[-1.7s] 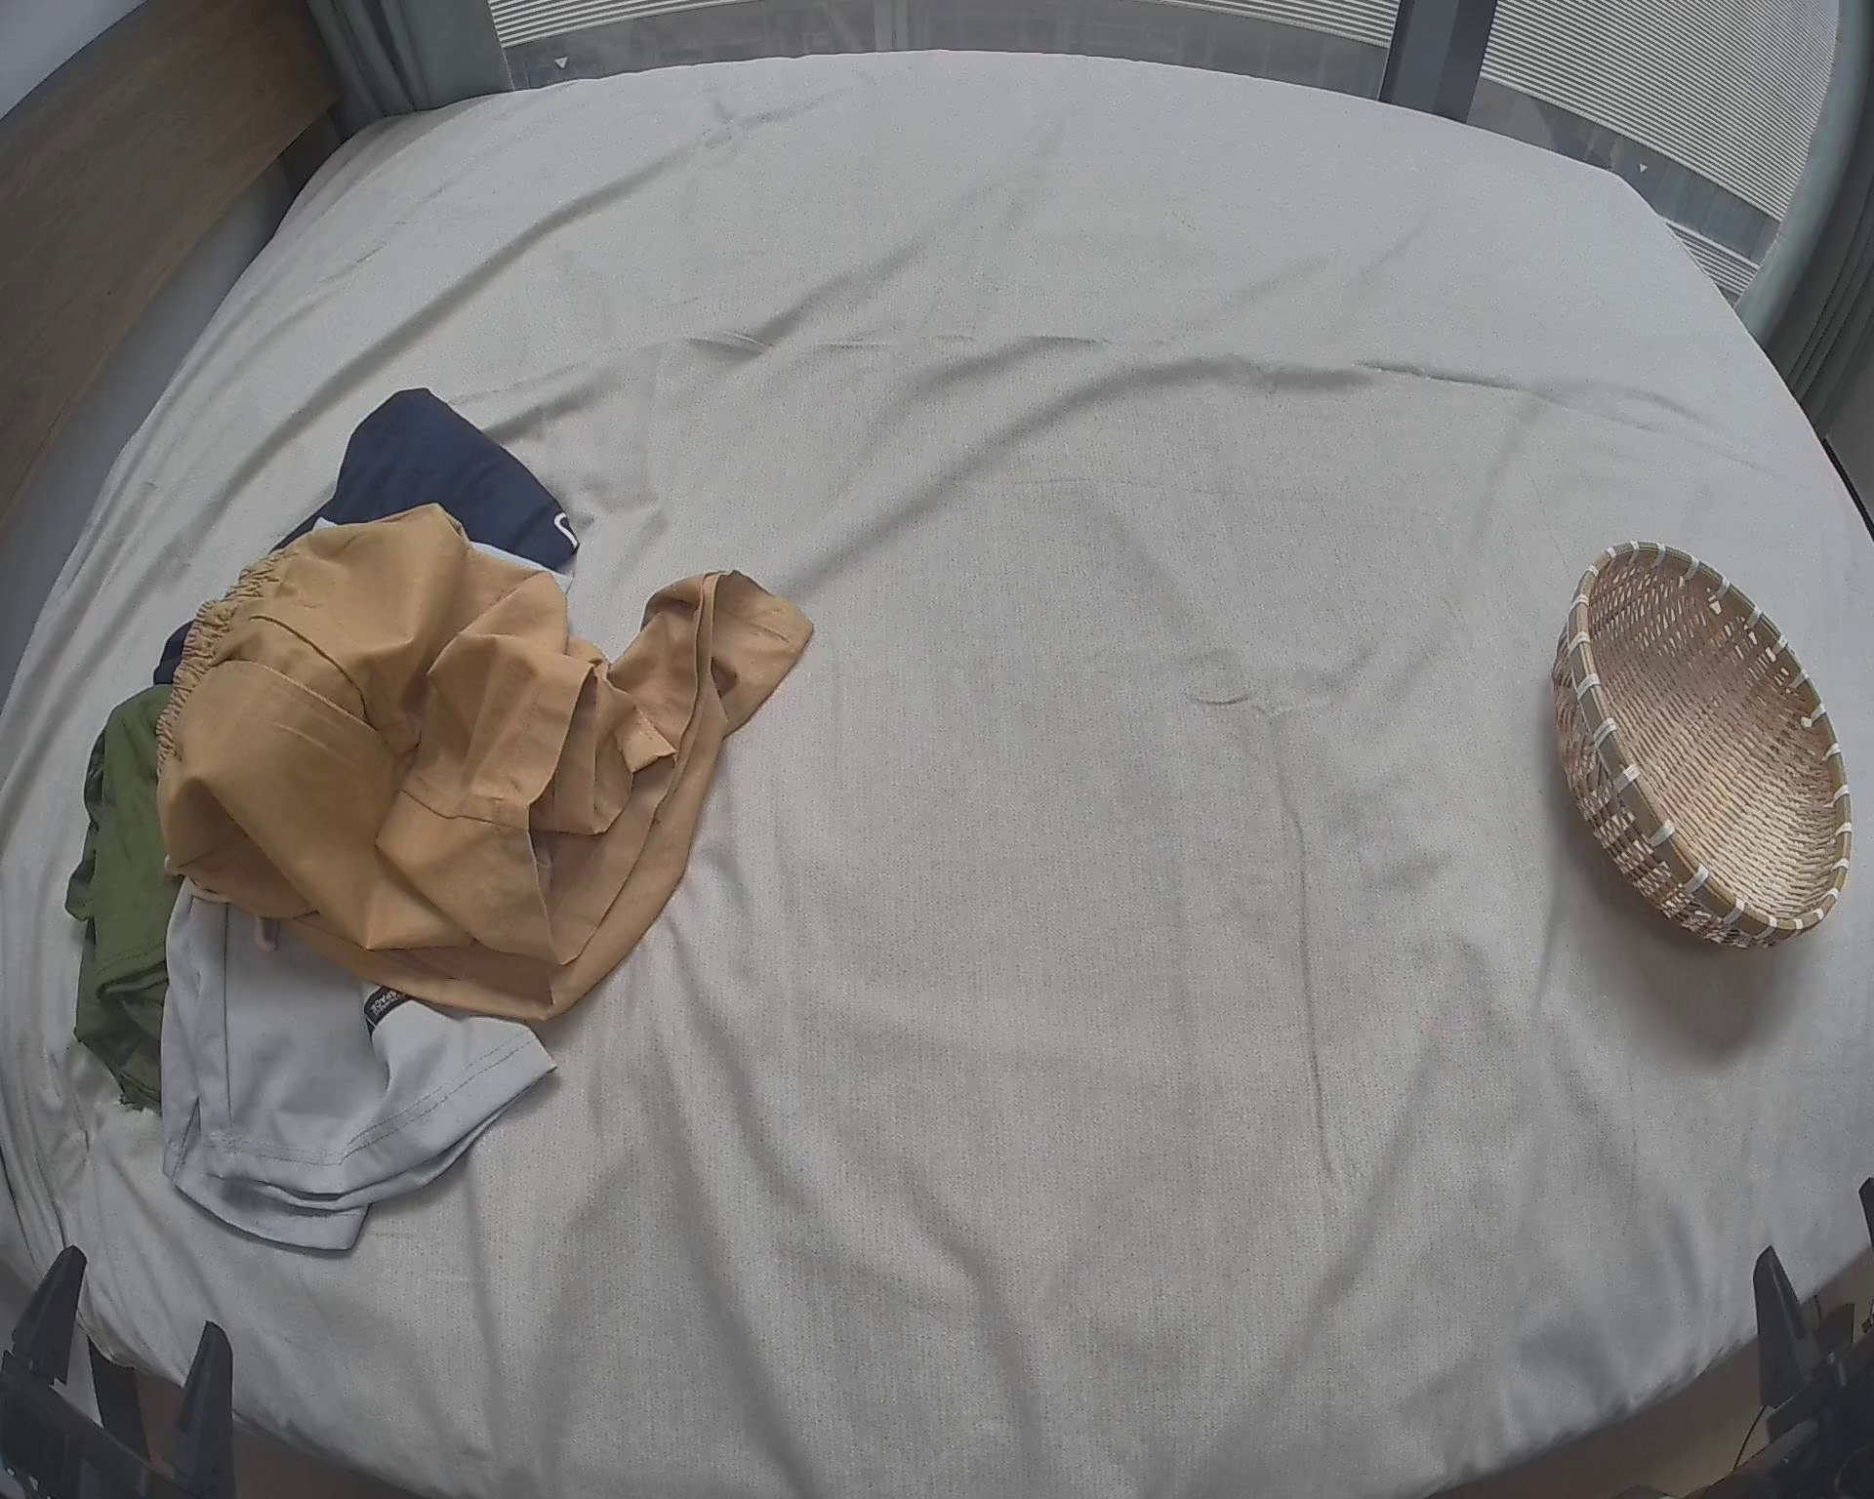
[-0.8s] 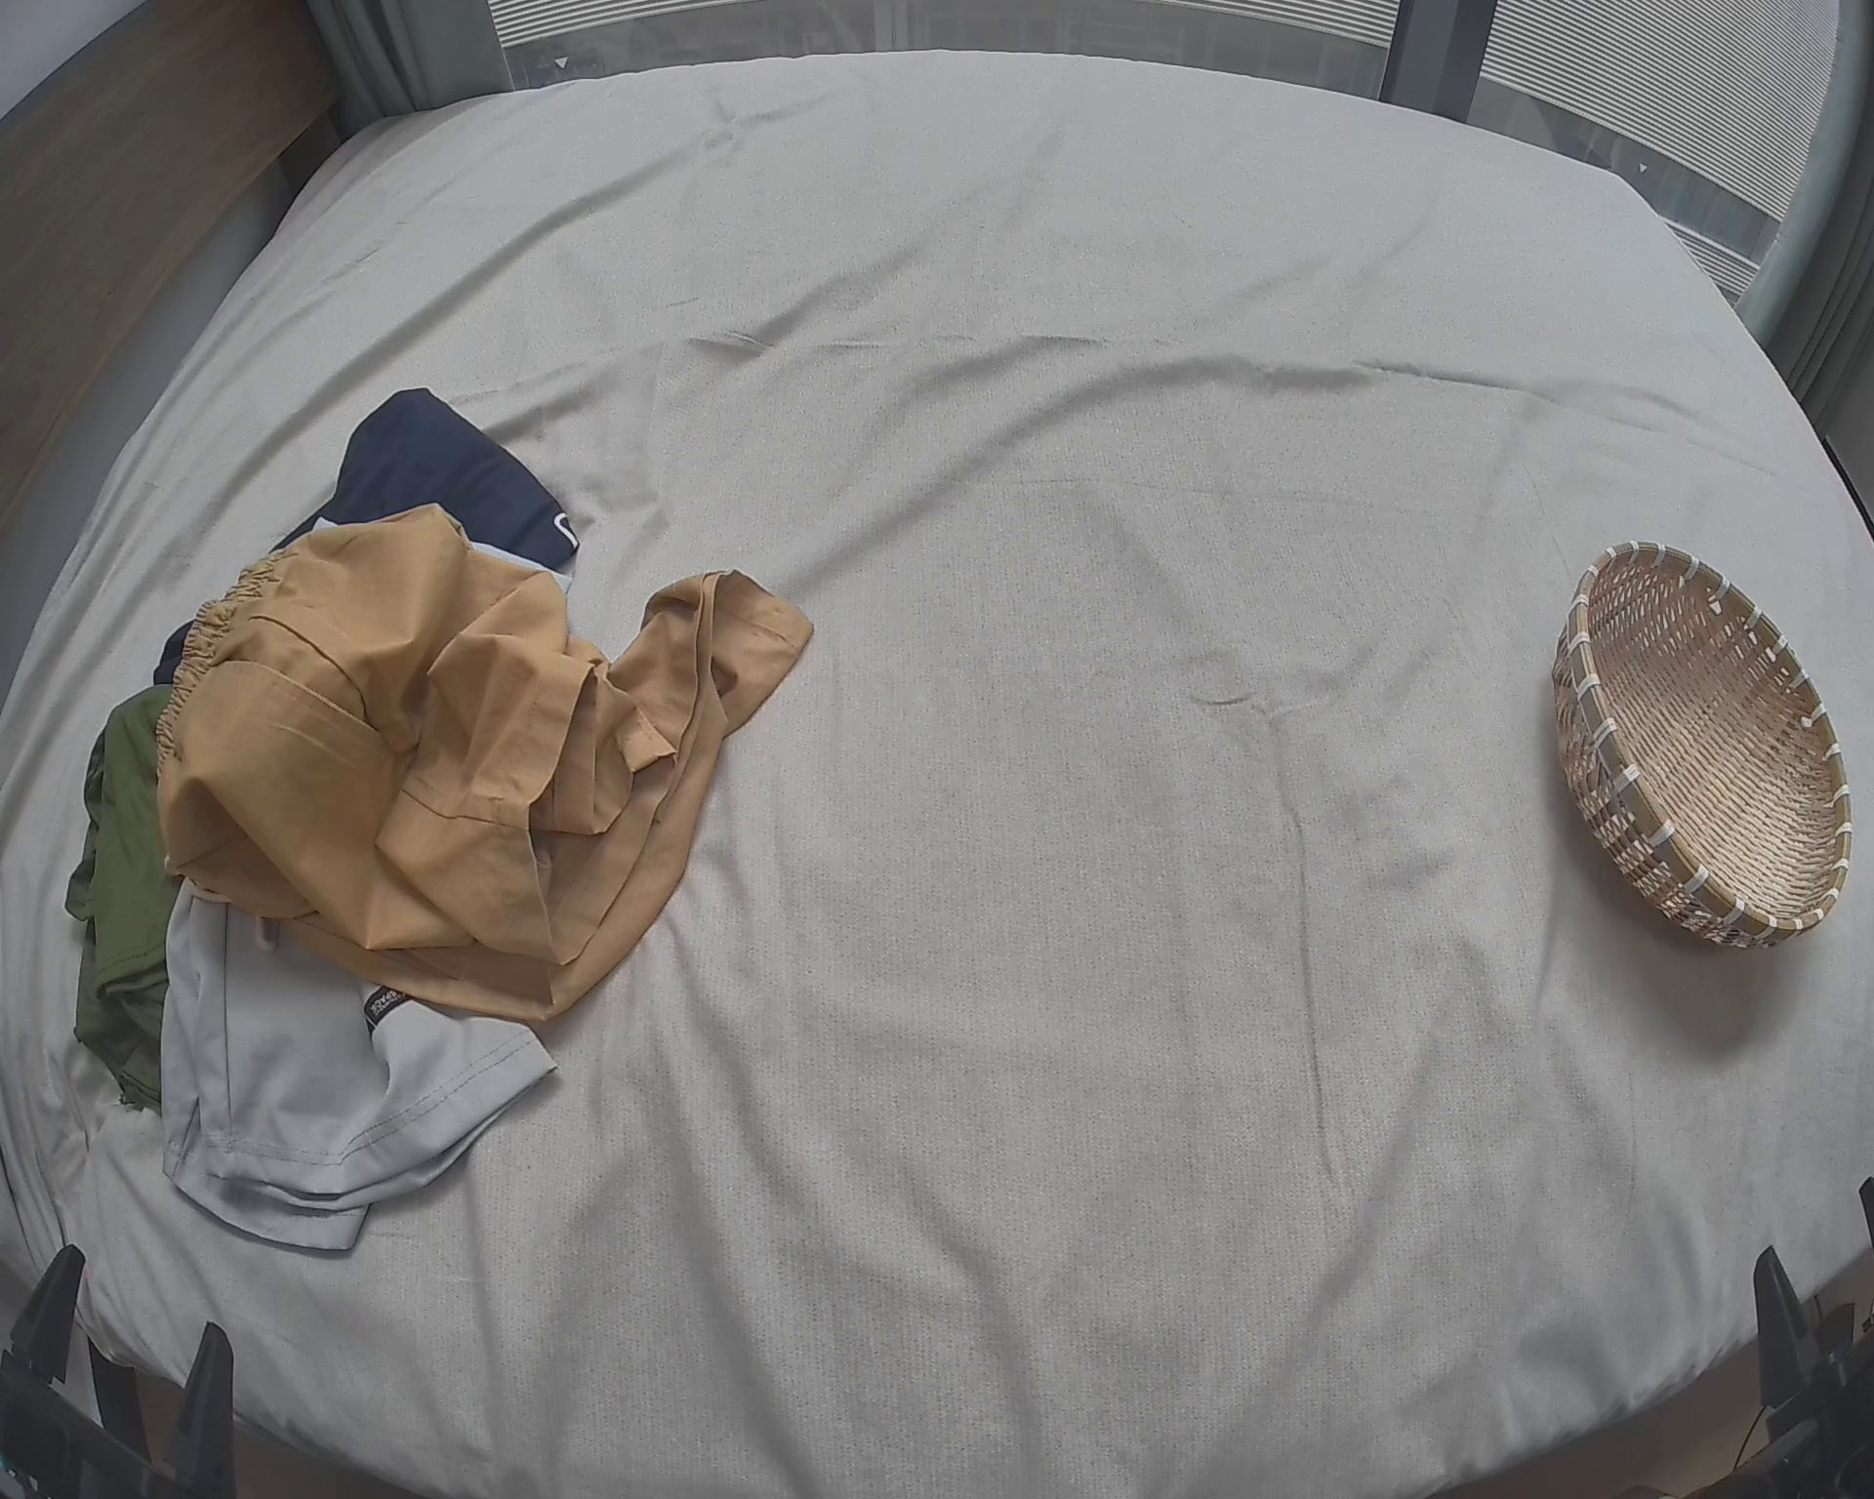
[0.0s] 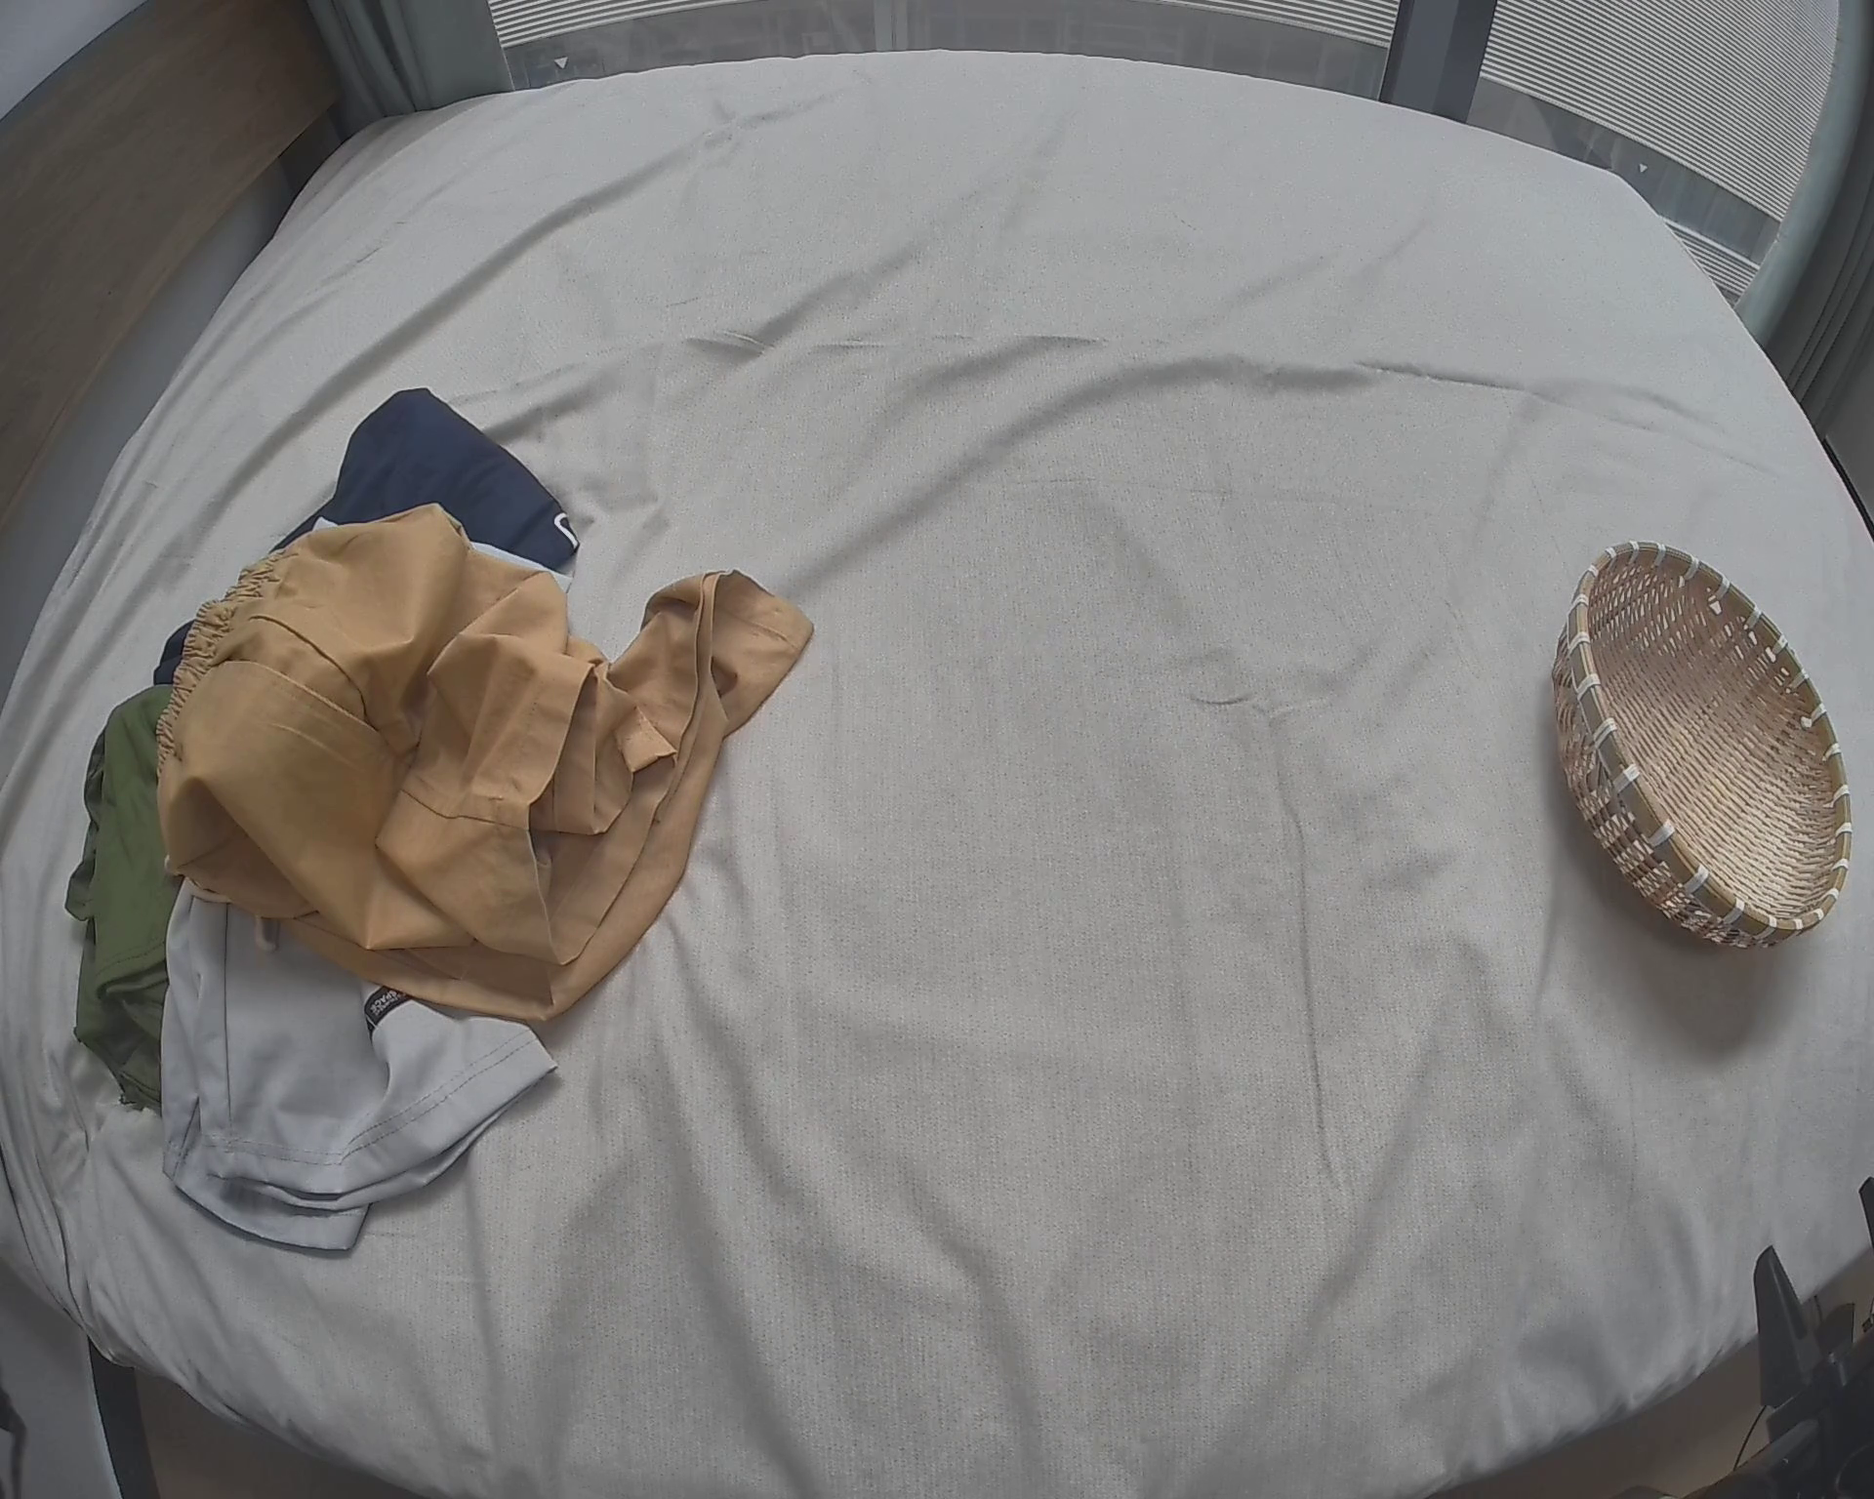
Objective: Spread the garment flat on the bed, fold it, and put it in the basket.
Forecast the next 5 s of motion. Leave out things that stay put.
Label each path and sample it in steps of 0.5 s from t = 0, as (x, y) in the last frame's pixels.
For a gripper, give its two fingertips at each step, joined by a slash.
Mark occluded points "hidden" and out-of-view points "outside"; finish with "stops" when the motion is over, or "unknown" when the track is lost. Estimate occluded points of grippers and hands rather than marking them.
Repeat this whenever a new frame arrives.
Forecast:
robot's left gripper: outside outside outside/(48, 590) (46, 653)/(91, 577) (111, 652)/(132, 590) (182, 645)/(201, 591) (211, 646)/(233, 590) (210, 665)/(213, 618) (209, 670)/(218, 638) (254, 687)/(262, 653) (294, 678)/(303, 648)

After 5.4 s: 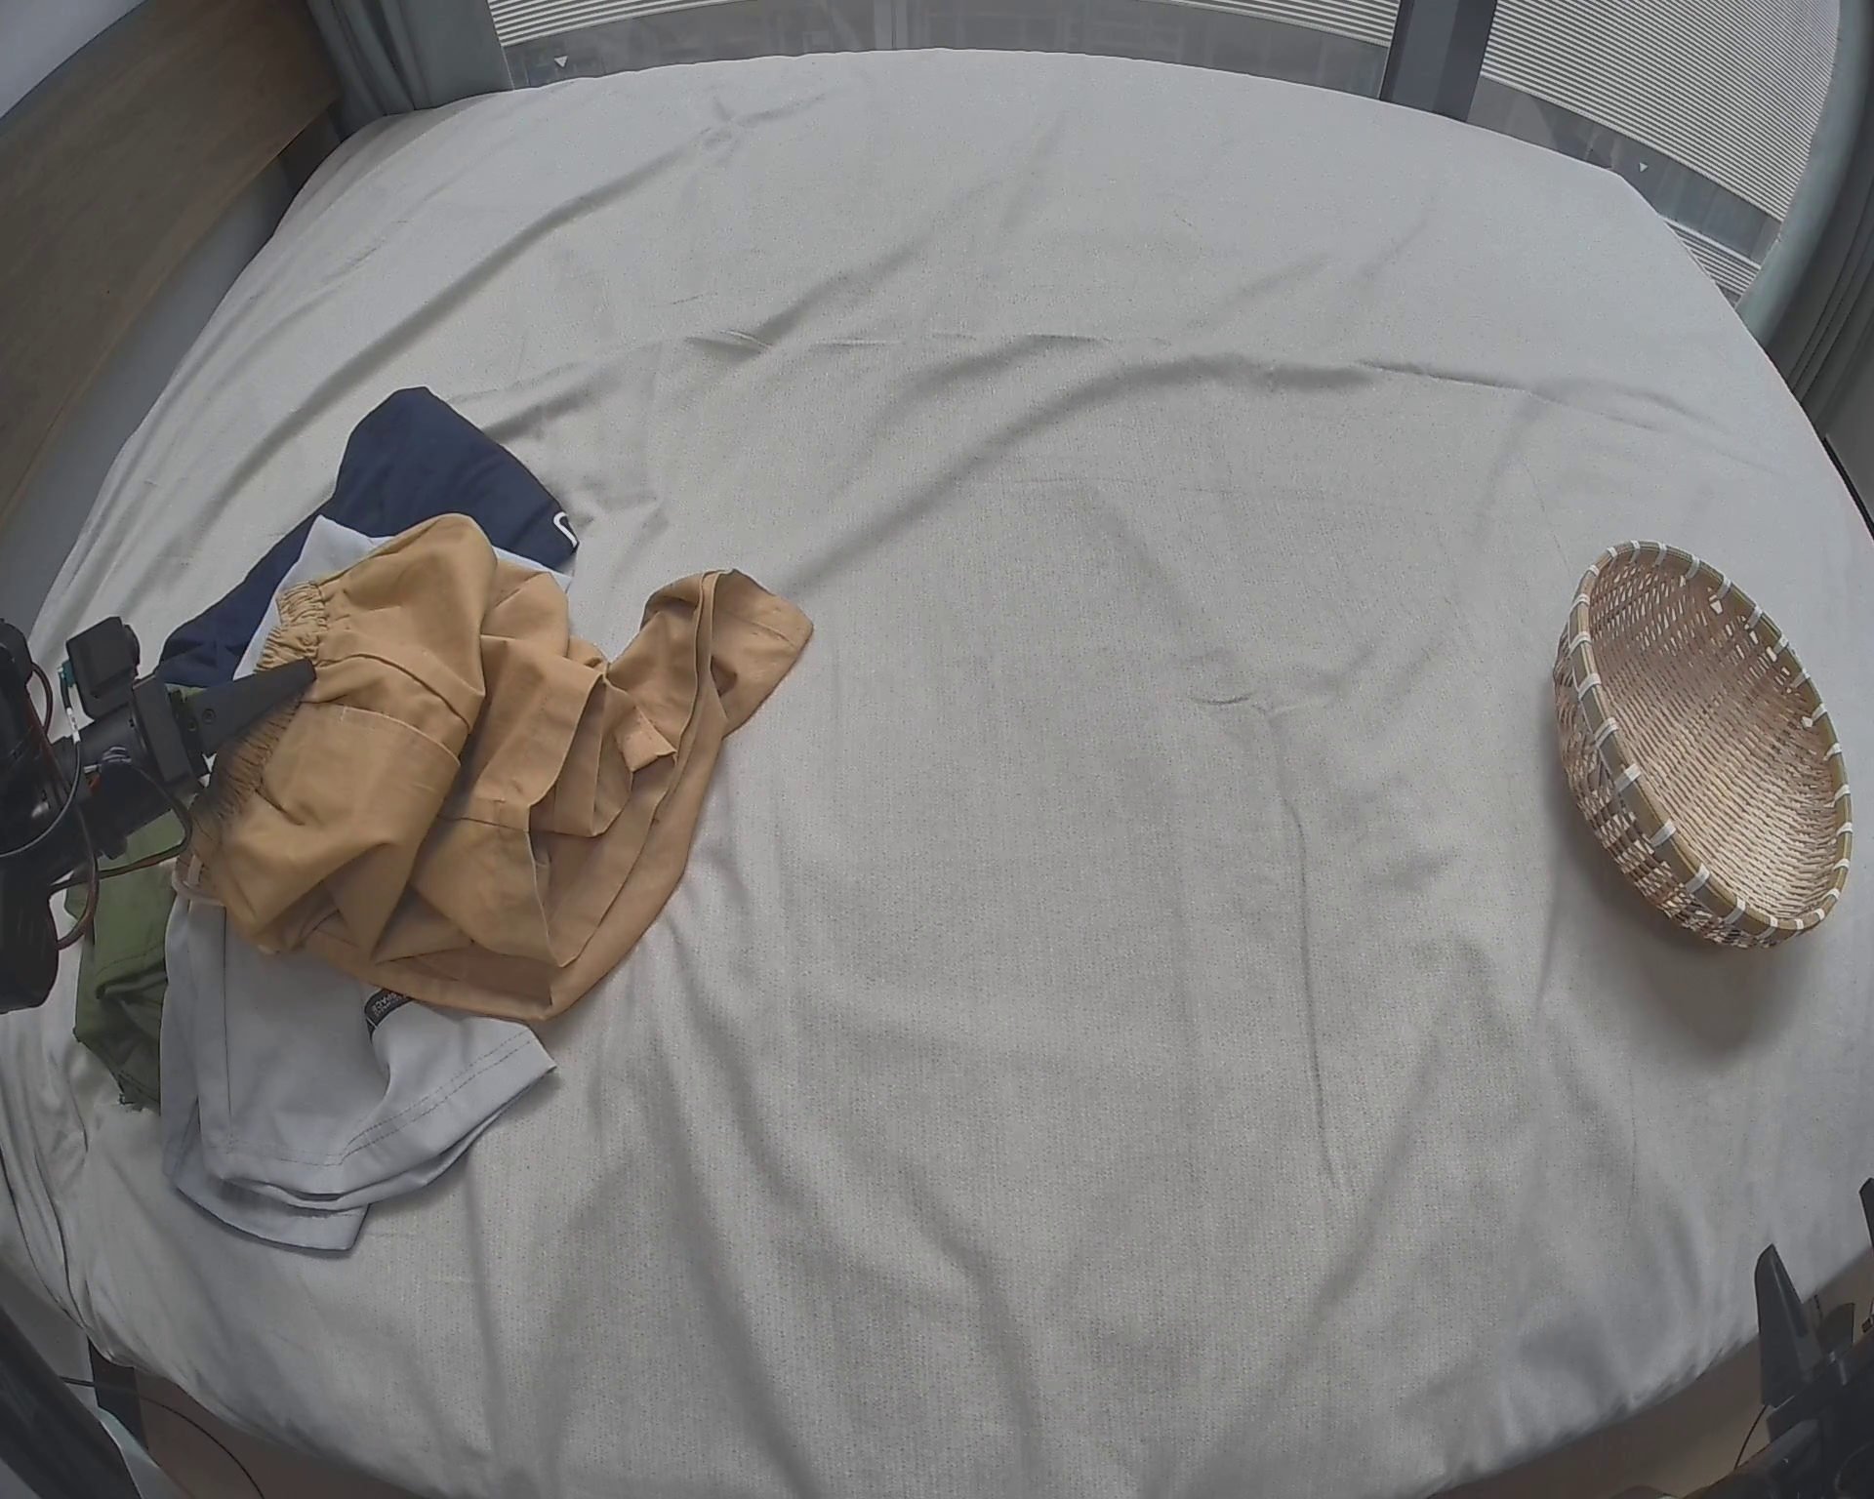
tan drawstring shorts: (474, 773) (474, 770) (474, 773) (477, 773) (483, 773) (466, 749) (477, 714) (533, 617) (709, 498) (829, 498) (823, 545)
robot's left gripper: (303, 674)/(303, 671) (287, 672)/(287, 671) (280, 706)/(276, 690) (312, 700)/(310, 690) (327, 699)/(327, 699) (280, 575)/(278, 572) (359, 468)/(352, 469) (429, 245)/(415, 244) outside outside outside

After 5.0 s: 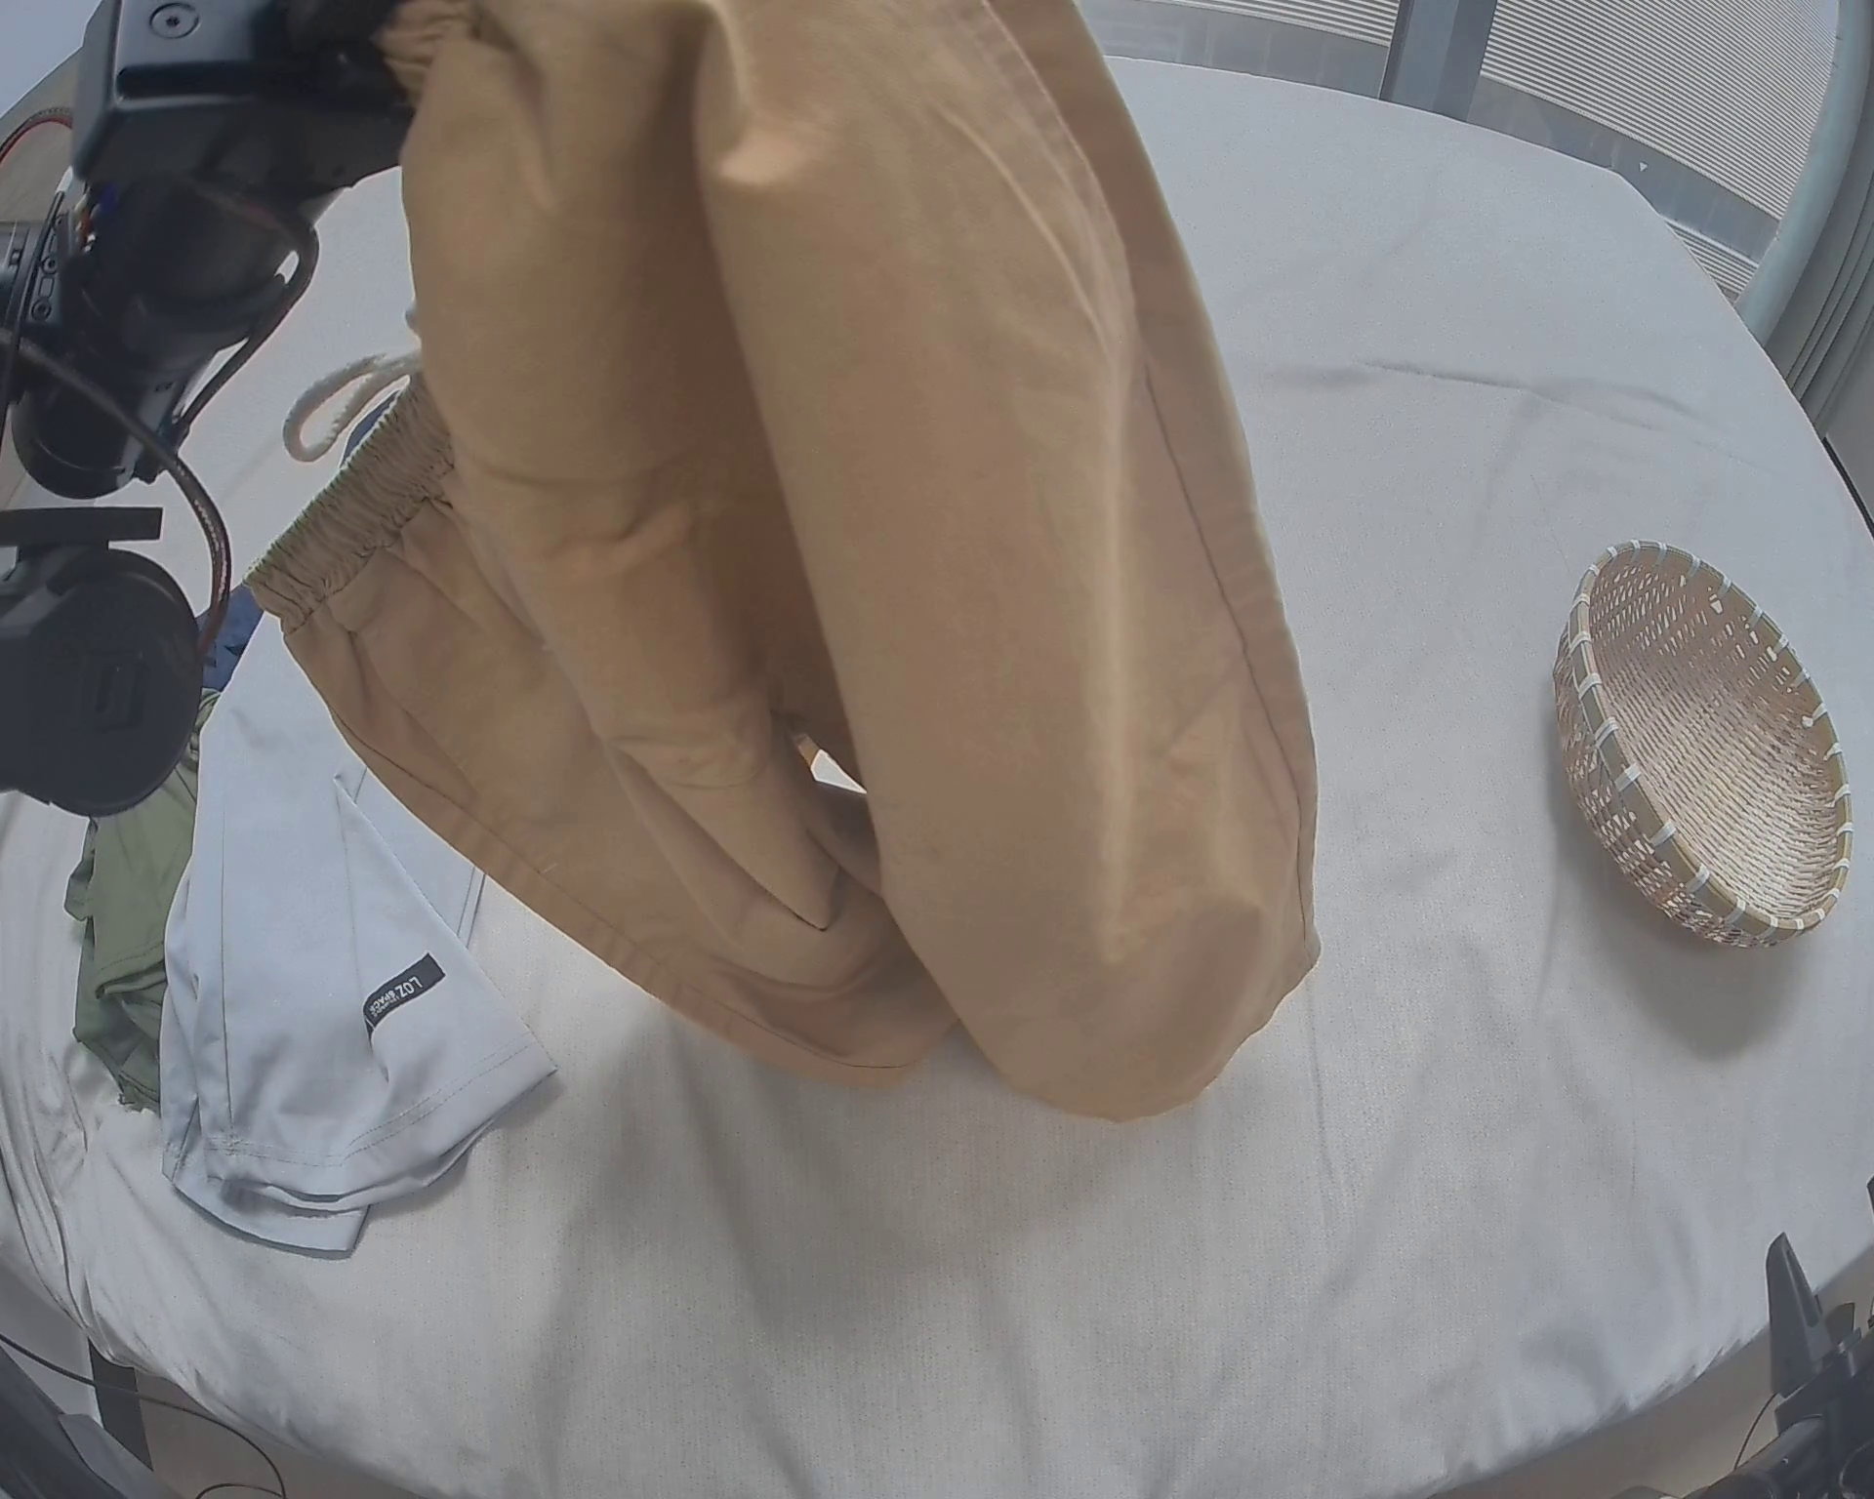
tan drawstring shorts: (823, 545) (831, 533) (846, 527) (879, 525) (891, 522) (895, 521) (902, 524) (919, 553) (951, 689) (949, 810) (950, 805)
robot's left gripper: outside outside outside outside outside outside outside outside (588, 323)/(585, 317) (597, 488)/(596, 484) (576, 480)/(574, 476)
robot's right gripper: (1787, 1229)/outside outside (1772, 958)/(1746, 970) (1480, 994)/(1511, 1015) (1306, 990)/(1361, 1011) (1233, 975)/(1284, 987) (1273, 924)/(1275, 925) (1497, 895)/(1497, 895) (1545, 908)/(1544, 909) (1393, 1082)/(1397, 1082) (1410, 1028)/(1433, 1045)

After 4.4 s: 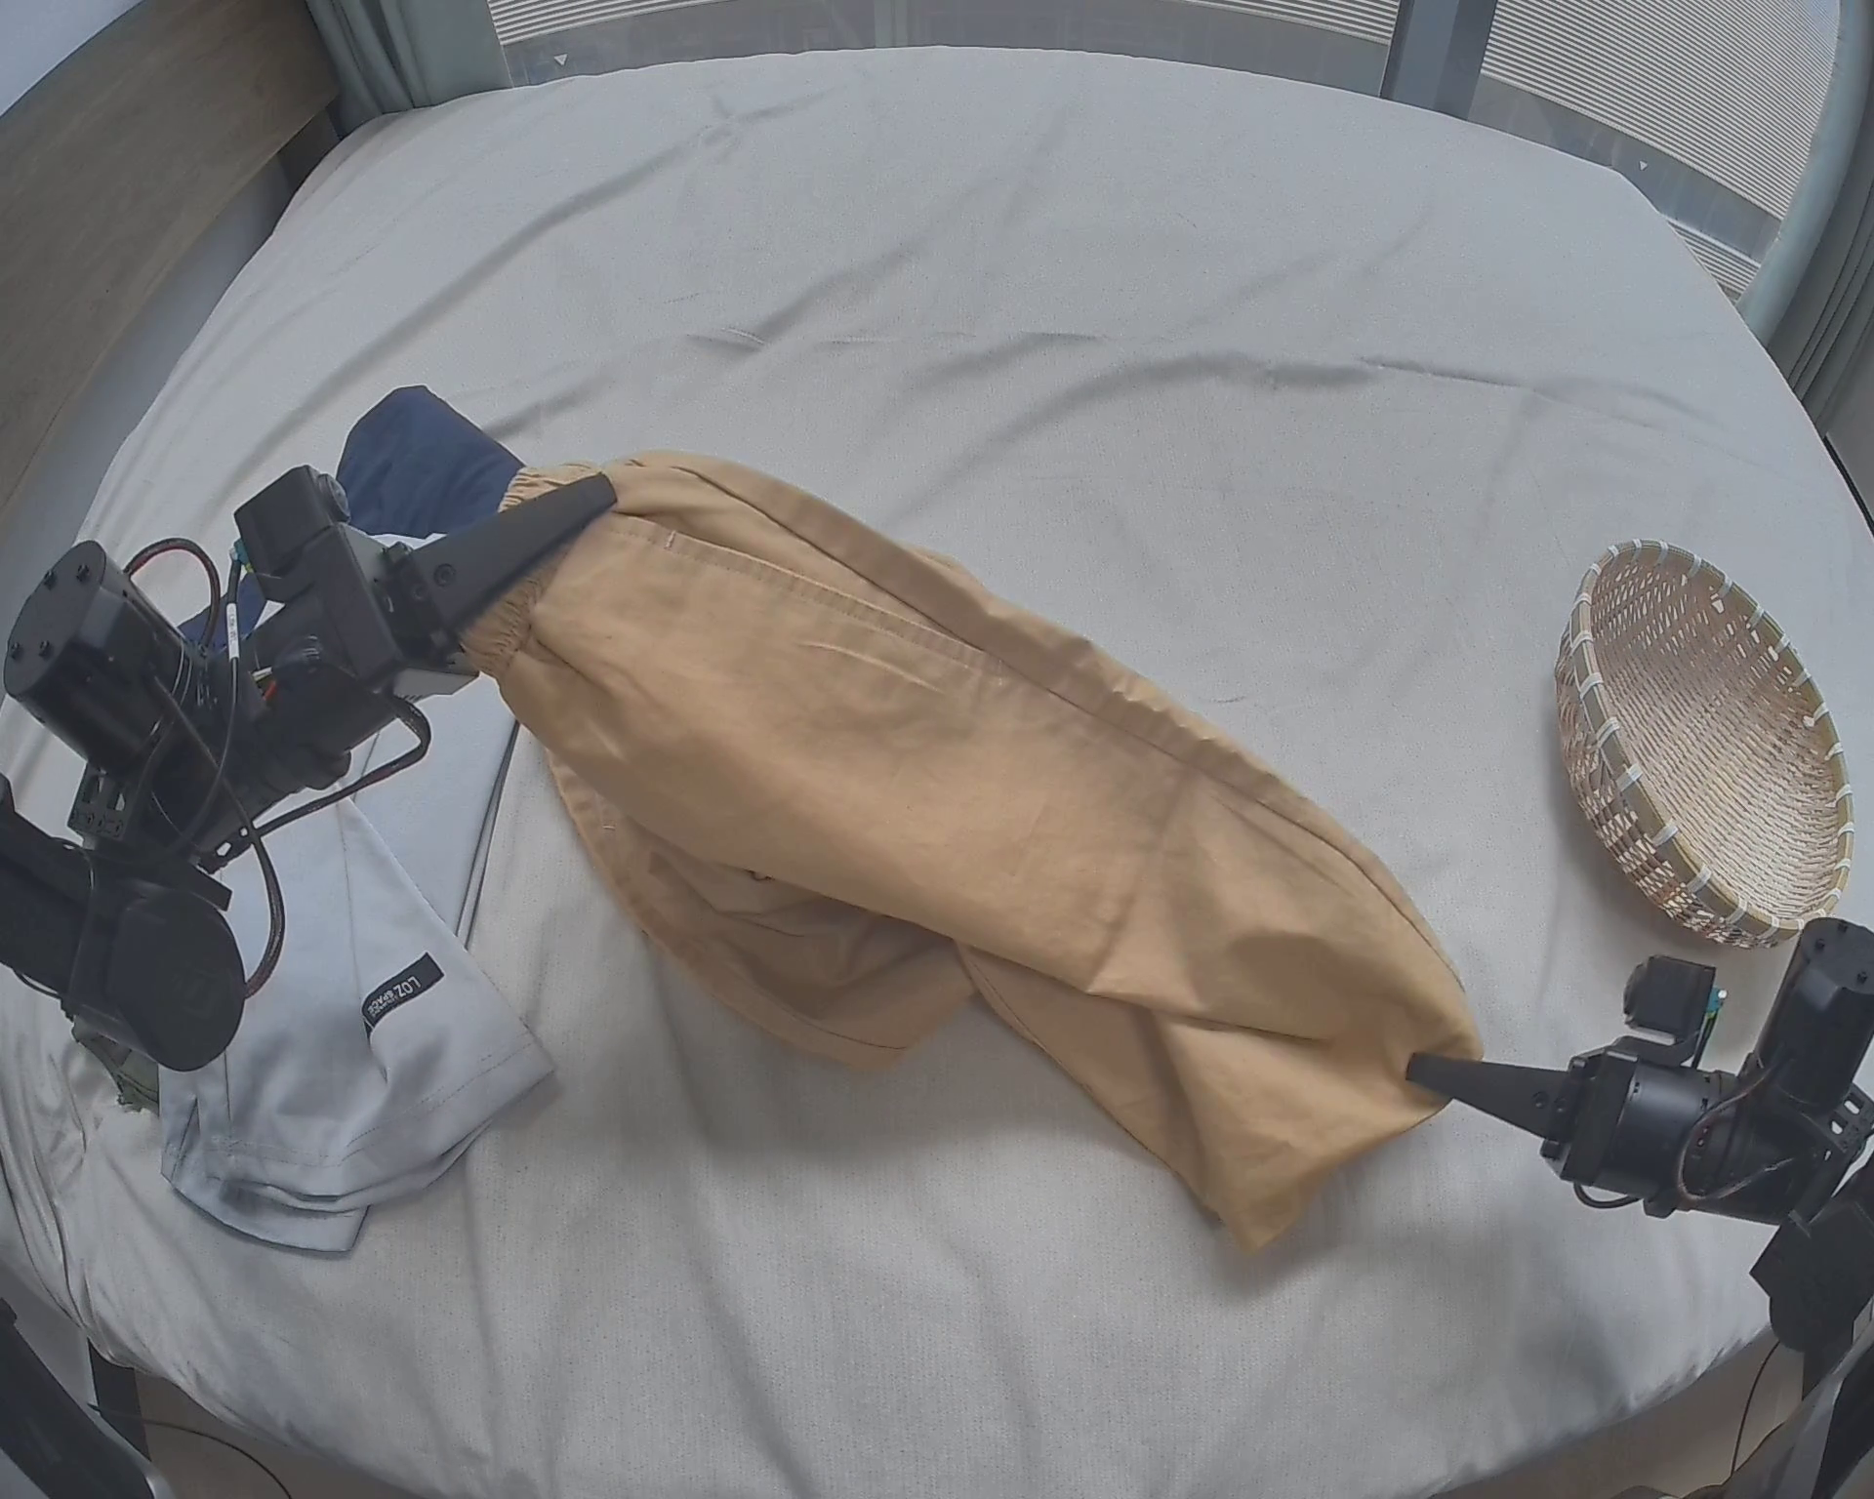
tan drawstring shorts: (949, 811) (950, 806) (951, 801) (952, 796) (952, 791) (954, 785) (955, 718) (957, 611) (1001, 486) (999, 470) (971, 546)
robot's left gripper: (602, 492)/(601, 488) (577, 480)/(575, 477) (576, 486)/(574, 482) (580, 485)/(578, 481) (574, 491)/(572, 487) (574, 503)/(573, 499) (549, 364)/(545, 359) (472, 216)/(464, 210) (393, 152)/(384, 145) (344, 116)/(335, 109) (317, 221)/(310, 212)
robot's right gripper: (1413, 1063)/(1414, 1063) (1396, 1058)/(1420, 1070) (1436, 938)/(1442, 975) (1435, 869)/(1432, 914) (1406, 783)/(1406, 843) (1389, 792)/(1389, 795) (1518, 710)/(1517, 714) (1629, 515)/(1627, 522) (1768, 89)/(1767, 98) outside (1749, 277)/(1747, 286)

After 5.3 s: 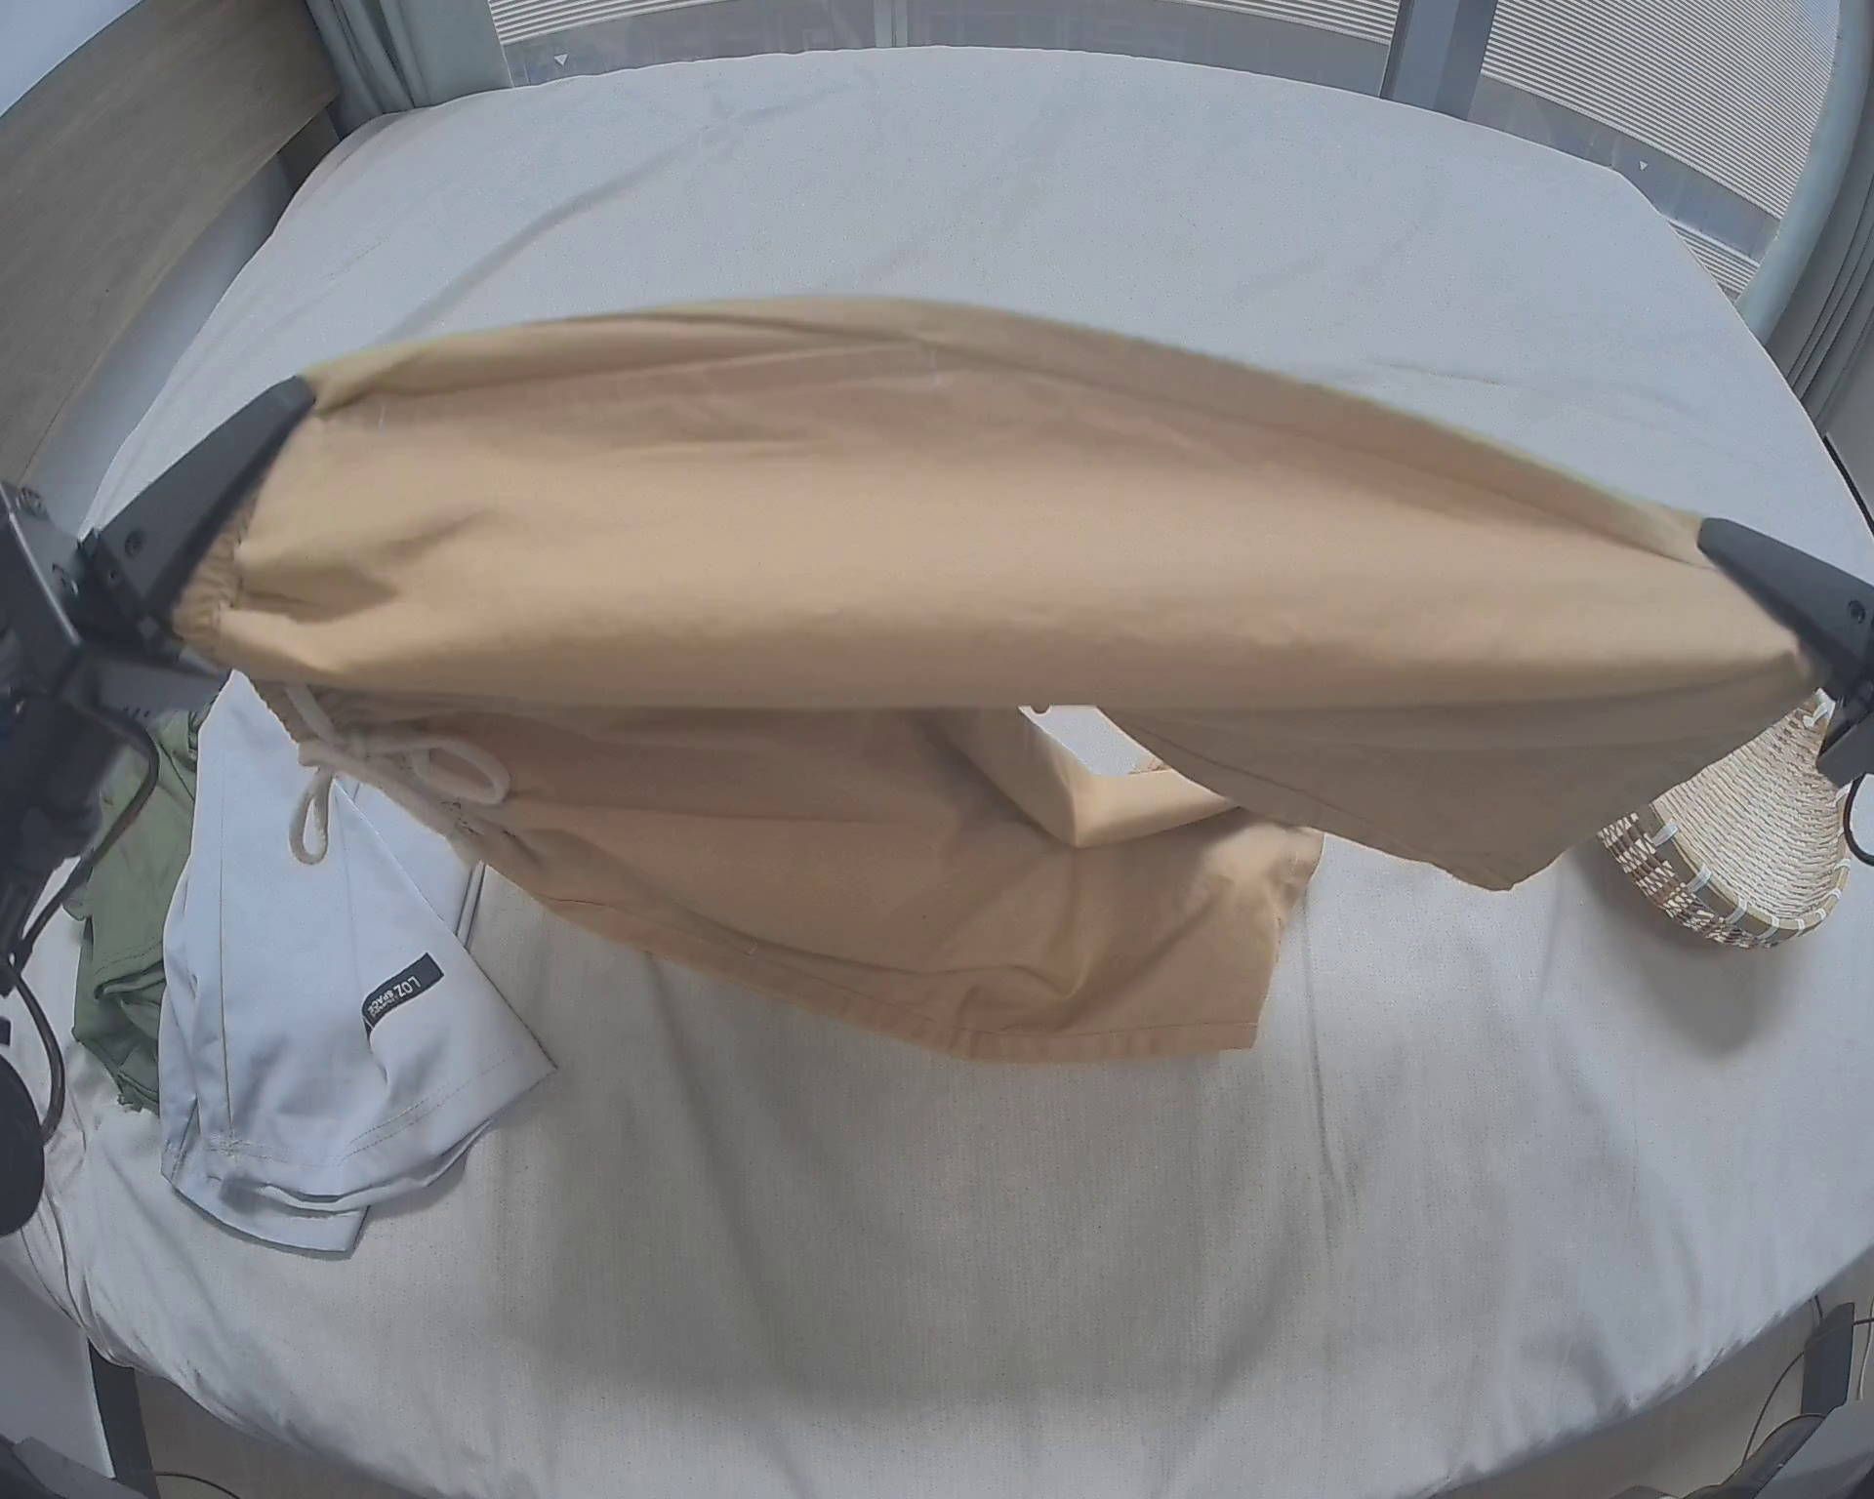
tan drawstring shorts: (957, 644) (954, 644) (950, 644) (946, 644) (933, 684) (925, 709) stops
robot's left gripper: (293, 409)/(288, 401) (293, 392)/(289, 385) (419, 320)/(417, 313) (537, 309)/(537, 303) (577, 342)/(579, 304) (487, 420)/(489, 342) (434, 579)/(437, 500) (413, 771)/(426, 708) (422, 800)/(456, 738) (455, 795)/(493, 733) (489, 781)/(510, 747)
robot's right gripper: (1709, 525)/(1708, 532) (1665, 505)/(1664, 511) (1559, 411)/(1560, 417) (1484, 376)/(1485, 382) (1438, 340)/(1457, 390) (1442, 369)/(1487, 475) (1423, 544)/(1461, 649) (1438, 675)/(1462, 763) (1439, 714)/(1460, 796) (1434, 728)/(1455, 808) (1434, 744)/(1456, 822)

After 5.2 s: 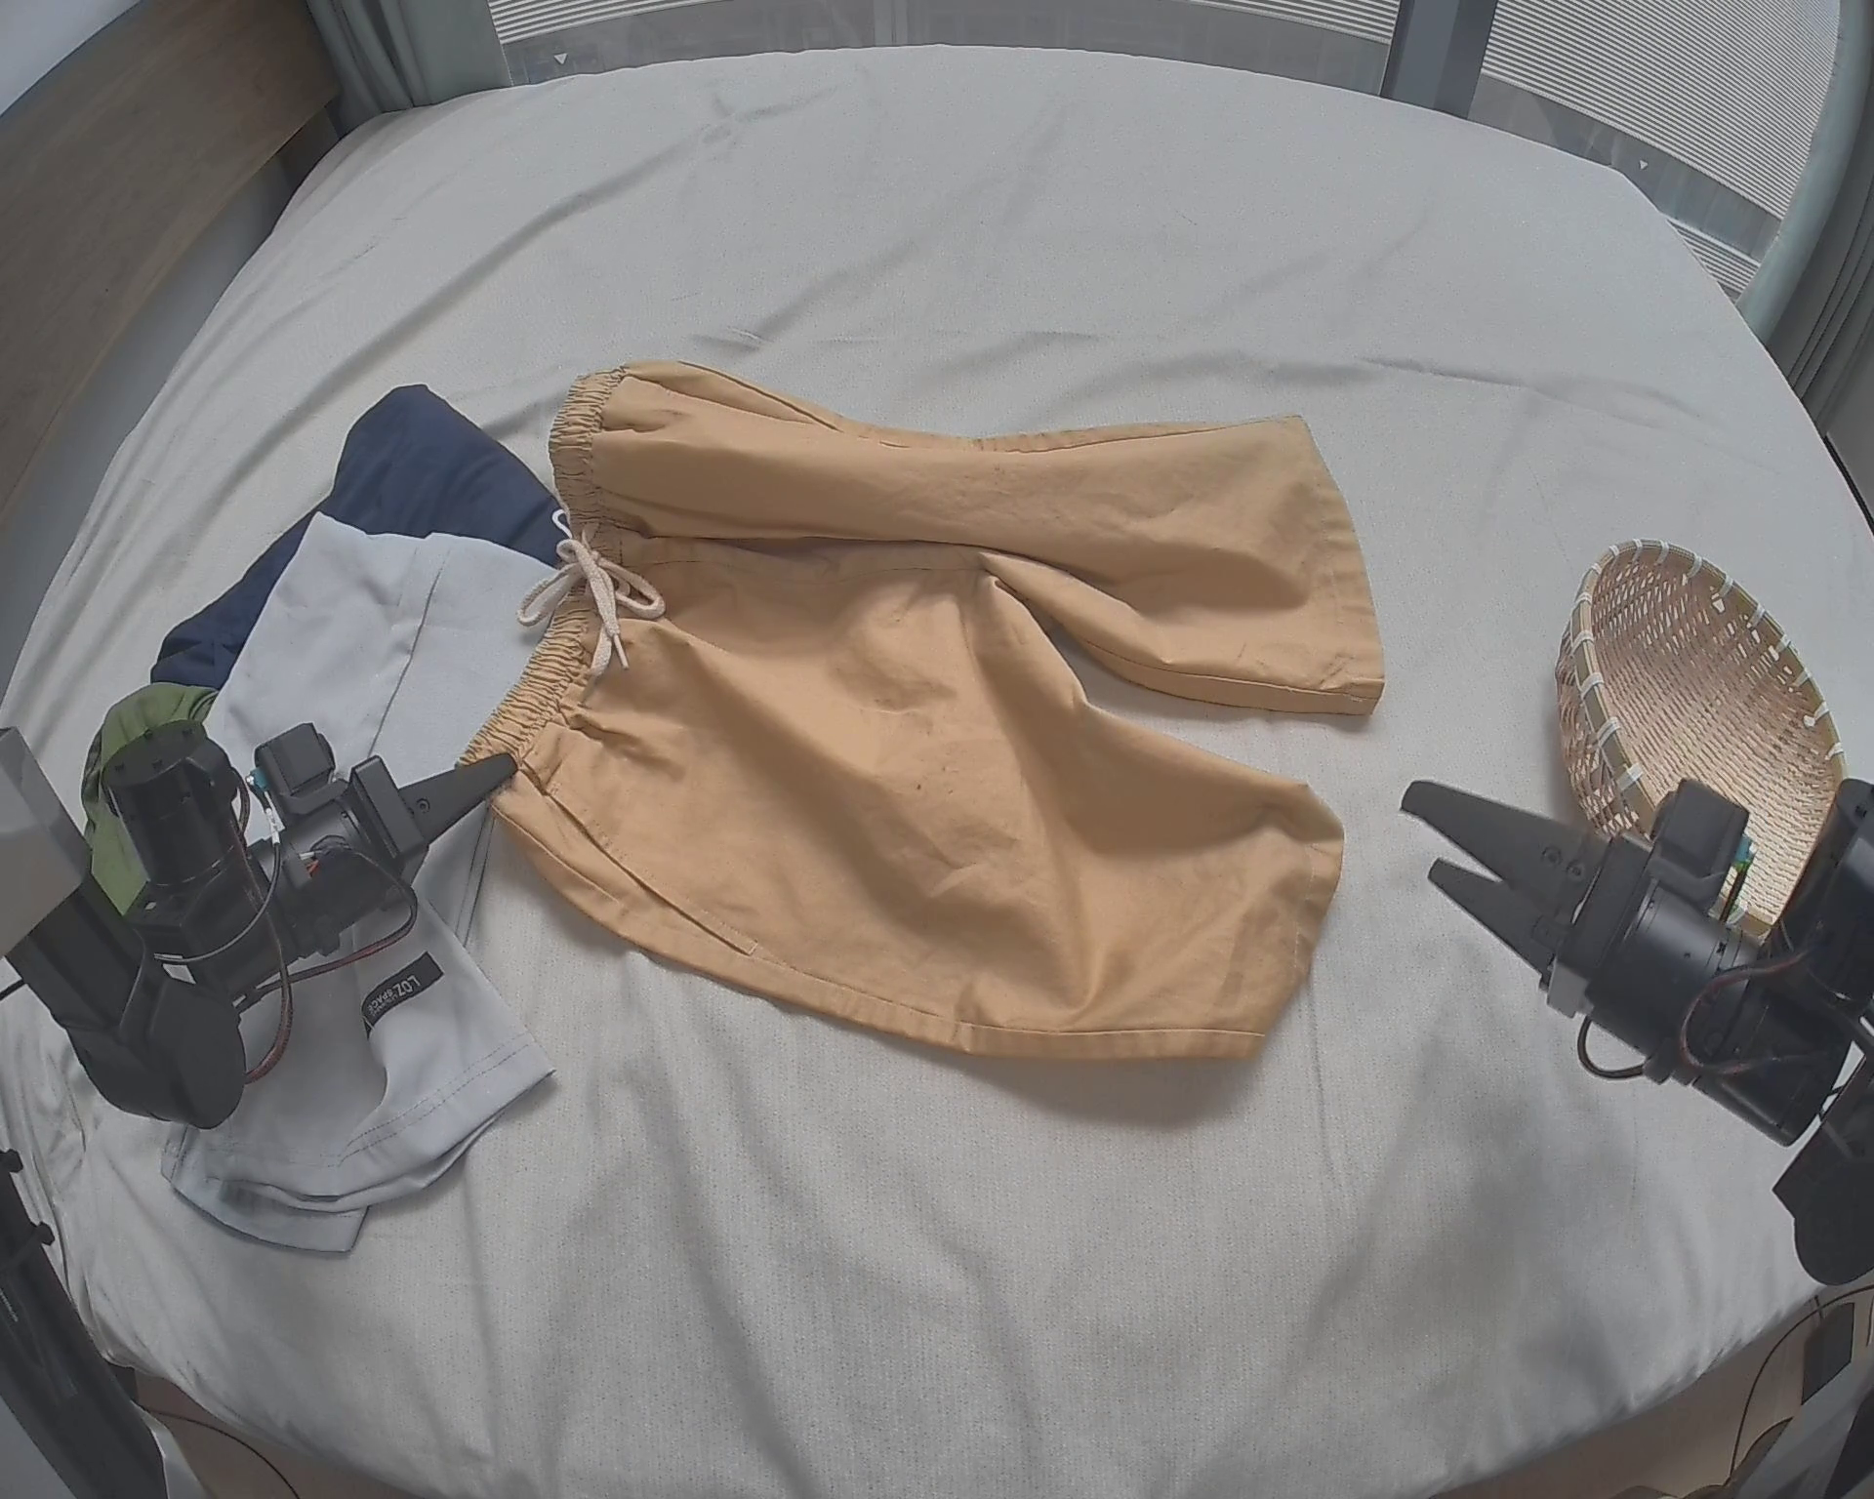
tan drawstring shorts: (925, 711) (911, 717) (908, 720) (910, 725) (911, 728) (915, 733) (935, 755) (946, 796) (947, 852) (949, 896) (949, 902)
robot's left gripper: (503, 769)/(506, 765) (445, 754)/(448, 749) (441, 737)/(444, 732) (445, 743)/(448, 738) (443, 740)/(446, 736) (442, 745)/(445, 741) (465, 828)/(467, 823) (468, 937)/(471, 932) (457, 1038)/(460, 1035) (453, 1124)/(457, 1122) (402, 1100)/(453, 1083)
robot's right gripper: (1411, 800)/(1436, 871) (1295, 930)/(1348, 973) (1212, 969)/(1282, 998) (1182, 1020)/(1251, 1032) (1214, 1053)/(1282, 1063) (1204, 1063)/(1247, 1070) (1299, 1086)/(1304, 1087) (1345, 1153)/(1350, 1154) (1382, 1244)/(1387, 1244) (1398, 1274)/(1403, 1274) (1385, 1196)/(1460, 1194)

